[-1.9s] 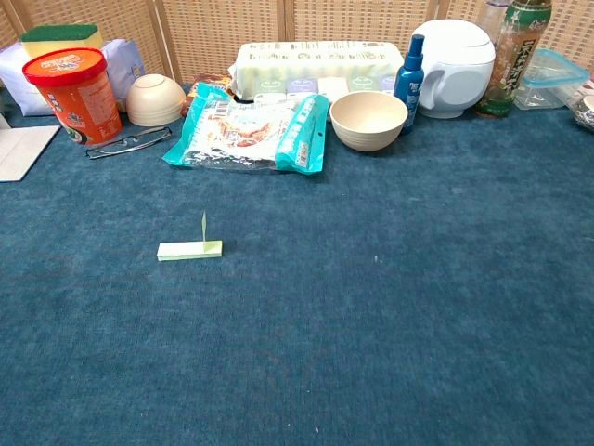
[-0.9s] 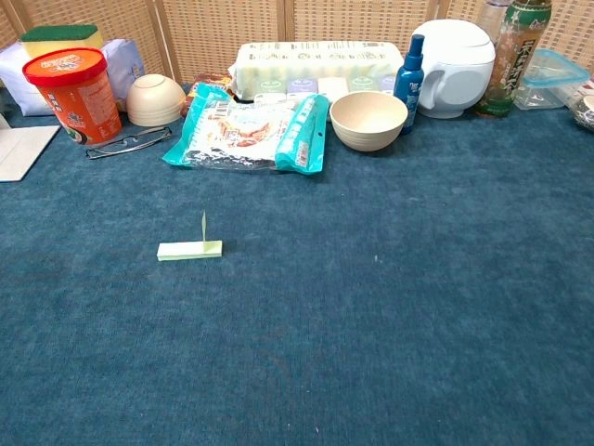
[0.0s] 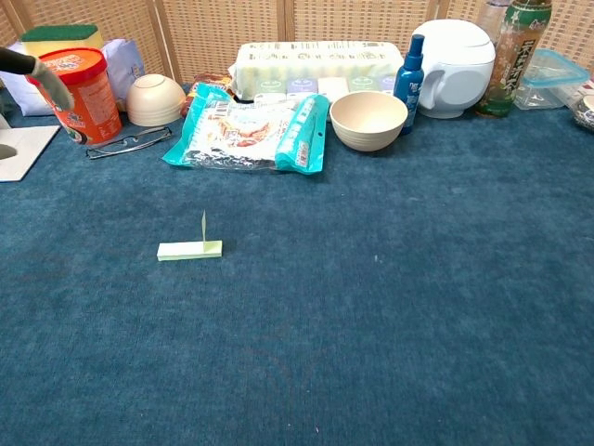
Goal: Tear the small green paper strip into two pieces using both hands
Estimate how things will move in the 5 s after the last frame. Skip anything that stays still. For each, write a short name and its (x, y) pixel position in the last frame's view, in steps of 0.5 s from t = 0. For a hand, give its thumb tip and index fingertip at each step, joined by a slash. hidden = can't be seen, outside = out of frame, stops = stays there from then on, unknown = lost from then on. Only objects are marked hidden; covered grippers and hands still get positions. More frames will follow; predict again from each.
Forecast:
left robot hand: (16, 151)/(70, 108) (63, 164)/(96, 138) (90, 203)/(117, 177) (115, 236)/(141, 209) (138, 252)/(159, 229) (151, 256)/(169, 233) (159, 255)/(175, 234) (165, 258)/(180, 237) (167, 260)/(181, 240) (166, 261)/(179, 241) (170, 263)/(178, 244)

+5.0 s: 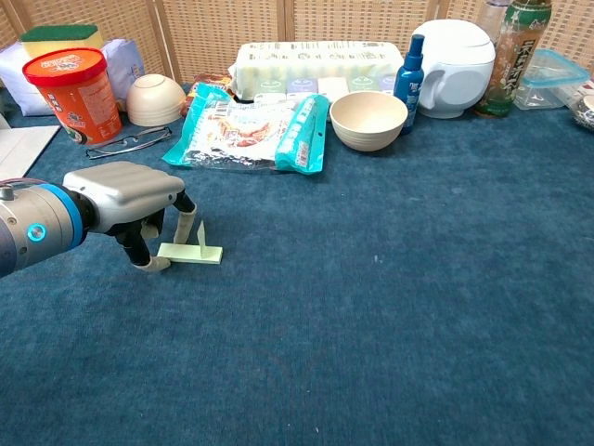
green paper strip pad: (190, 254) (194, 230) (129, 163) (92, 159) (131, 149) (176, 135) (218, 127) (249, 129) (276, 142) (283, 145) (287, 139)
thin green paper strip: (203, 243) (213, 227) (144, 155) (115, 178) (155, 167) (202, 151) (245, 144) (280, 145) (313, 158) (319, 160) (315, 152)
left robot hand: (170, 263)/(178, 244) (172, 239)/(182, 219) (104, 169)/(116, 151) (68, 161)/(69, 147) (108, 150)/(108, 138) (152, 137)/(155, 124) (193, 129)/(198, 116) (225, 133)/(230, 117) (251, 148)/(256, 131) (258, 151)/(264, 133) (264, 145)/(269, 127)
right robot hand: outside outside outside outside (592, 167)/(573, 89) (564, 164)/(536, 77) (501, 147)/(468, 89) (456, 161)/(427, 116) (408, 158)/(388, 129) (366, 169)/(343, 138) (340, 182)/(318, 149)

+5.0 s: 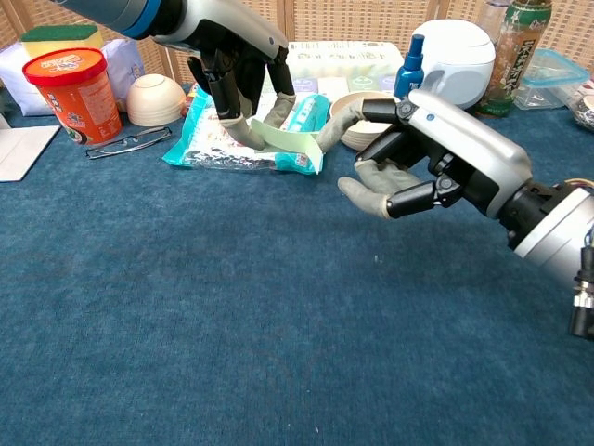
green paper strip pad: (287, 139) (284, 146) (285, 146) (283, 148) (281, 151) (284, 153) (287, 155) (277, 156) (245, 152) (210, 146) (217, 189)
thin green paper strip: (315, 152) (318, 161) (319, 161) (319, 162) (315, 166) (314, 166) (317, 164) (316, 165) (347, 165) (382, 222) (399, 253)
left robot hand: (264, 145)/(269, 127) (259, 152)/(265, 134) (261, 153)/(267, 135) (259, 155)/(264, 136) (258, 158)/(264, 139) (261, 159)/(266, 141) (263, 162)/(269, 143) (252, 162)/(258, 143) (222, 159)/(228, 141) (188, 152)/(192, 137) (182, 144)/(212, 131)
right robot hand: (340, 182)/(318, 149) (333, 180)/(307, 142) (329, 181)/(304, 146) (327, 179)/(308, 154) (322, 178)/(308, 163) (314, 177)/(310, 170) (316, 175)/(315, 167) (325, 174)/(323, 167) (343, 171)/(342, 163) (375, 187)/(349, 134) (401, 176)/(373, 97)

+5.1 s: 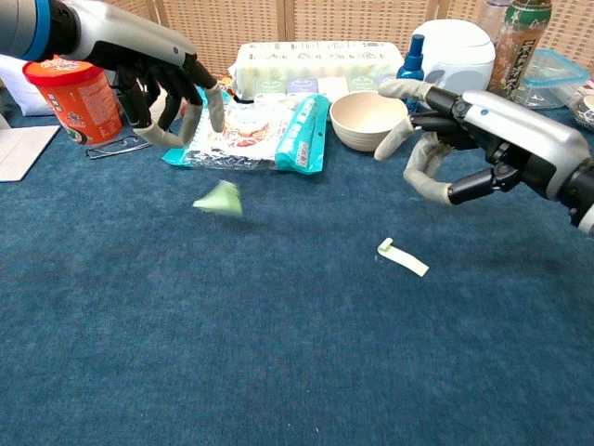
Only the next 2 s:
green paper strip pad: (220, 200) (238, 223) (245, 232) stops
left robot hand: (182, 142)/(219, 130) (77, 126)/(120, 91) outside outside outside
right robot hand: (406, 173)/(379, 89) (457, 164)/(429, 83) (529, 162)/(501, 82) outside outside

